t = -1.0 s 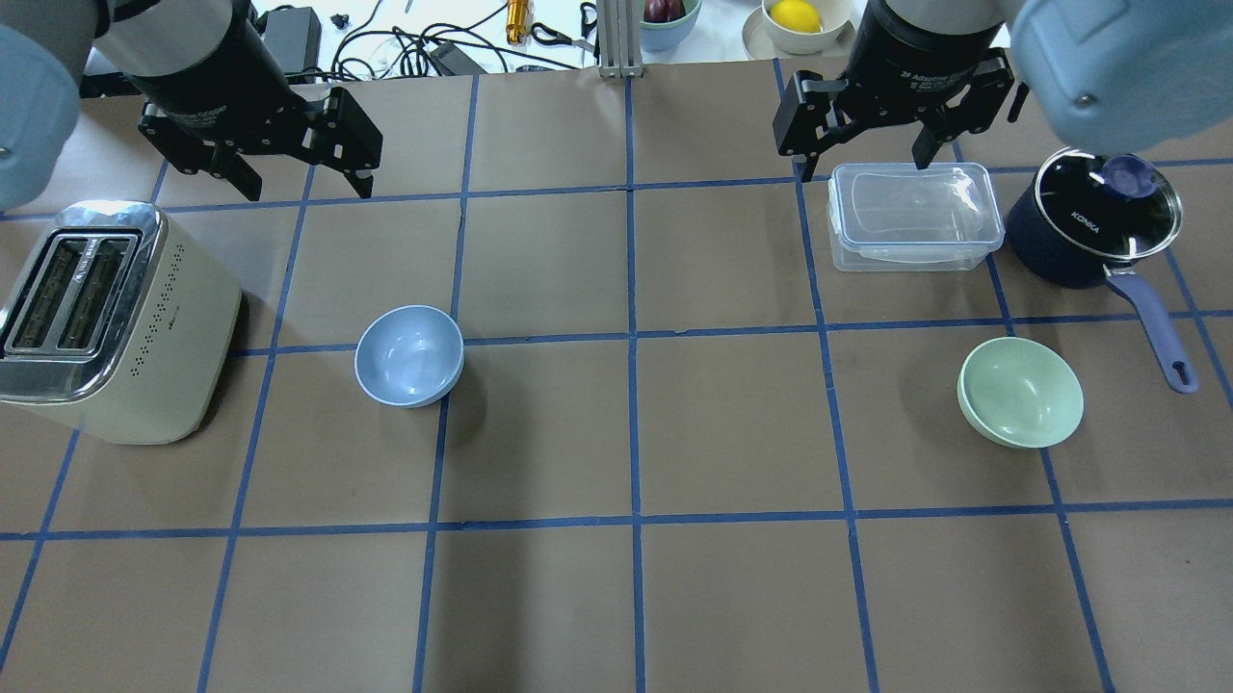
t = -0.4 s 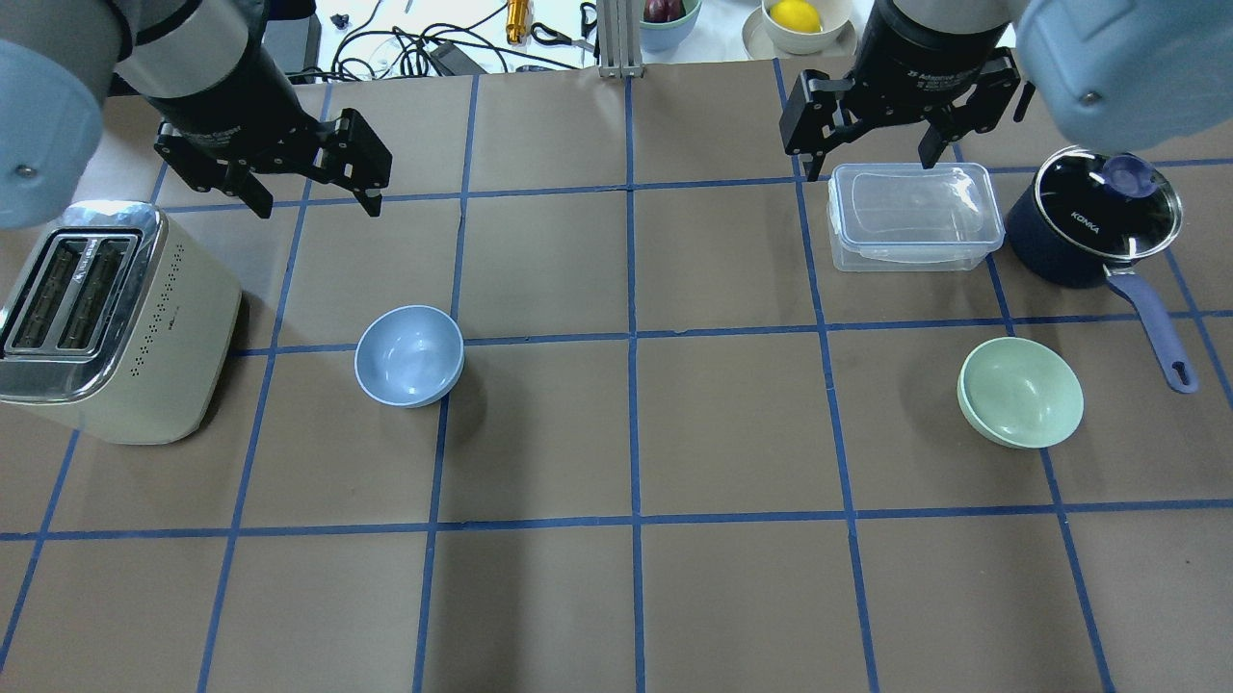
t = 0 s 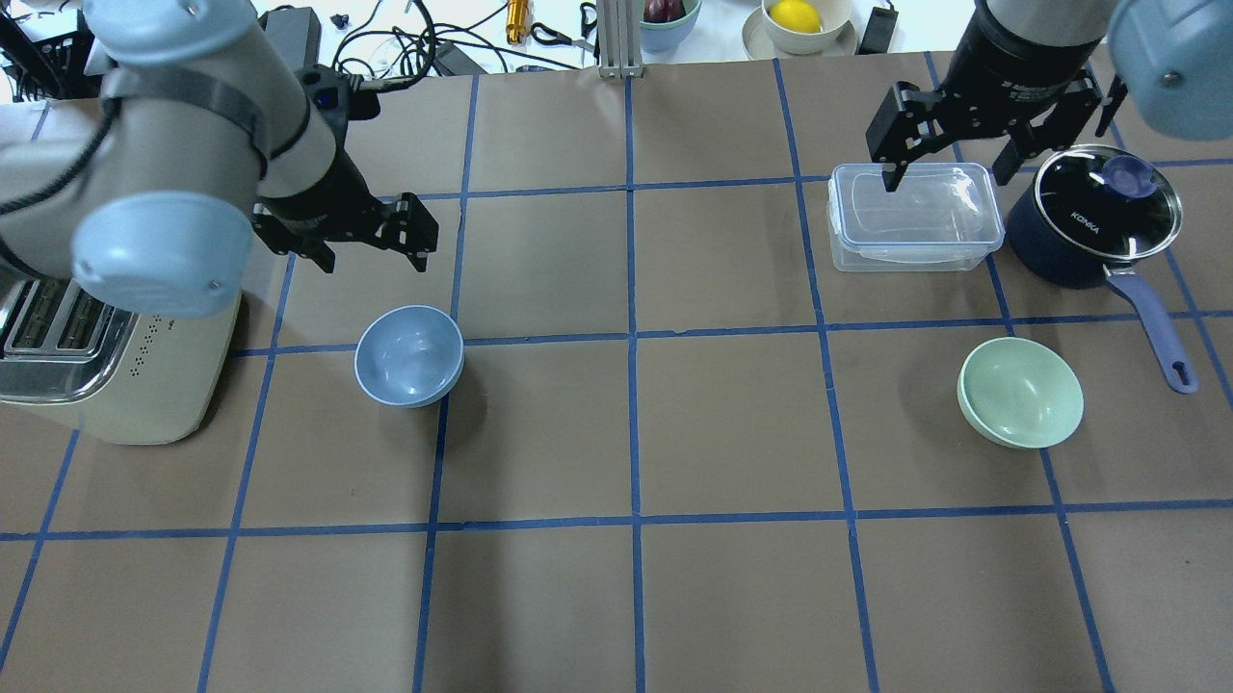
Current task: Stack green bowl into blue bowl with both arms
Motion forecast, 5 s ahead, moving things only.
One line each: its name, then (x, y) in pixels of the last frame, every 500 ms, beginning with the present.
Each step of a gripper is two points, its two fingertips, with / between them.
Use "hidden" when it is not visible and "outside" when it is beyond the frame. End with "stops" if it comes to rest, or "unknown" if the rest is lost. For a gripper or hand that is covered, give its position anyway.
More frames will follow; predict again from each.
blue bowl: (408, 356) (408, 356) (408, 356) (463, 355) (535, 354) (608, 353) (635, 351) stops
green bowl: (1019, 393) (1019, 393) (1019, 393) (1019, 393) (1019, 393) (1019, 393) (978, 374) (916, 347) (807, 311) (702, 314) (649, 325)
robot's left gripper: (332, 264)/(417, 262) (399, 332)/(468, 331) (443, 359)/(500, 362) (472, 360)/(476, 360) (562, 321)/(566, 321) (681, 339)/(684, 338) (679, 342)/(684, 341) (631, 292)/(684, 290) (483, 222)/(564, 217) (386, 227)/(476, 220) (335, 213)/(428, 211)
robot's right gripper: (888, 182)/(990, 176) (931, 210)/(1024, 207) (981, 271)/(1064, 262) (1027, 336)/(1105, 331) (1029, 390)/(1102, 387) (1040, 402)/(1090, 400) (1069, 395)/(1073, 395) (1015, 361)/(1019, 361) (863, 323)/(867, 324) (730, 327)/(734, 328) (700, 340)/(703, 341)

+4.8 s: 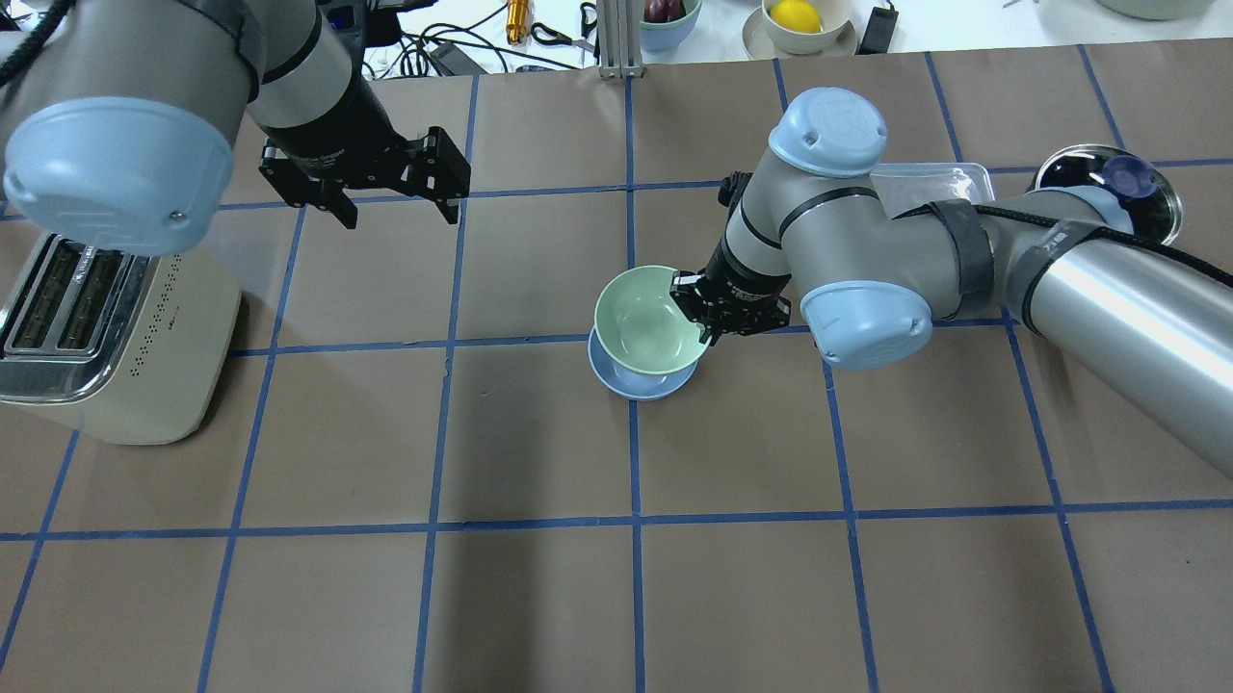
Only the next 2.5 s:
robot's left gripper: (359, 221)/(451, 216) (293, 212)/(389, 213) (272, 207)/(369, 205) stops
robot's right gripper: (707, 335)/(711, 336) (694, 341)/(699, 342) (686, 293)/(742, 305) (743, 221)/(829, 229) (861, 191)/(962, 188) (881, 186)/(986, 180)

